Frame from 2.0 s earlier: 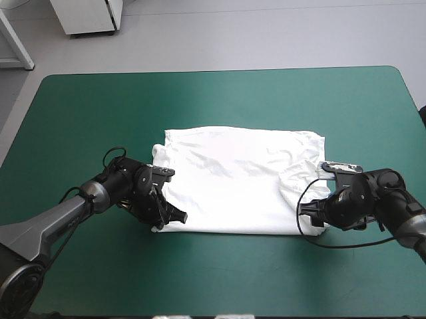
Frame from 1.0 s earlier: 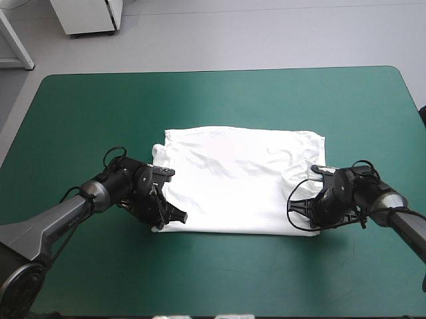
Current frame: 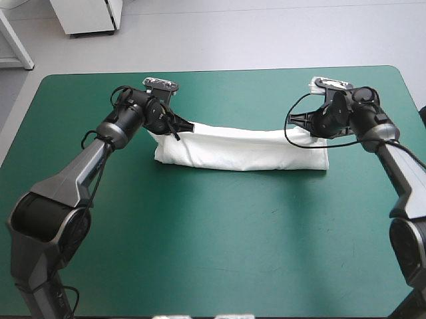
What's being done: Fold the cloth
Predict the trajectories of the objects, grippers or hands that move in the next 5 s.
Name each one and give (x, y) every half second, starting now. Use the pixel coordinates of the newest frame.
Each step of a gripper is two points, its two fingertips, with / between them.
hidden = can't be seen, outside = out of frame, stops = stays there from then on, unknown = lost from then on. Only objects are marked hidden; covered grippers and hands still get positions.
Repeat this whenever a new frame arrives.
white cloth: (241, 148) (242, 147) (242, 146) (242, 146) (242, 146) (242, 146) (242, 146) (242, 146) (239, 145) (236, 143) (232, 139)
left gripper: (163, 133)/(167, 134) (180, 133)/(185, 134) (174, 117)/(189, 119) (195, 131)/(206, 133) (215, 145)/(223, 146) (235, 158)/(239, 158) (235, 158)/(239, 158) (235, 158)/(239, 158) (235, 158)/(239, 158) (235, 158)/(239, 158) (230, 156)/(234, 157)
right gripper: (311, 135)/(315, 136) (304, 133)/(309, 134) (322, 120)/(341, 123) (327, 122)/(344, 126) (331, 123)/(346, 130) (334, 126)/(348, 134) (321, 140)/(335, 147) (313, 149)/(318, 153) (303, 146)/(305, 149) (292, 137)/(295, 140) (282, 125)/(285, 128)

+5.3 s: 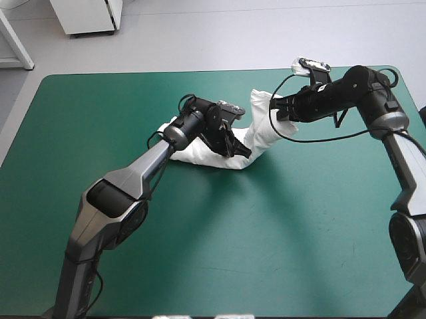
white cloth: (230, 137) (227, 137) (206, 135) (199, 143) (200, 144) (200, 144) (199, 144) (198, 144) (229, 147) (316, 172) (365, 199)
left gripper: (226, 156)/(230, 156) (164, 159)/(168, 161) (115, 204)/(118, 212) (117, 212)/(119, 219) (122, 214)/(124, 222) (125, 213)/(127, 220) stops
right gripper: (277, 116)/(280, 120) (269, 116)/(272, 119) (219, 117)/(222, 120) (194, 135)/(197, 140) (199, 127)/(206, 137) (224, 128)/(233, 134) (225, 137)/(231, 143) (225, 147)/(230, 151) (258, 157)/(261, 160) (343, 194)/(346, 198) (393, 225)/(396, 229)

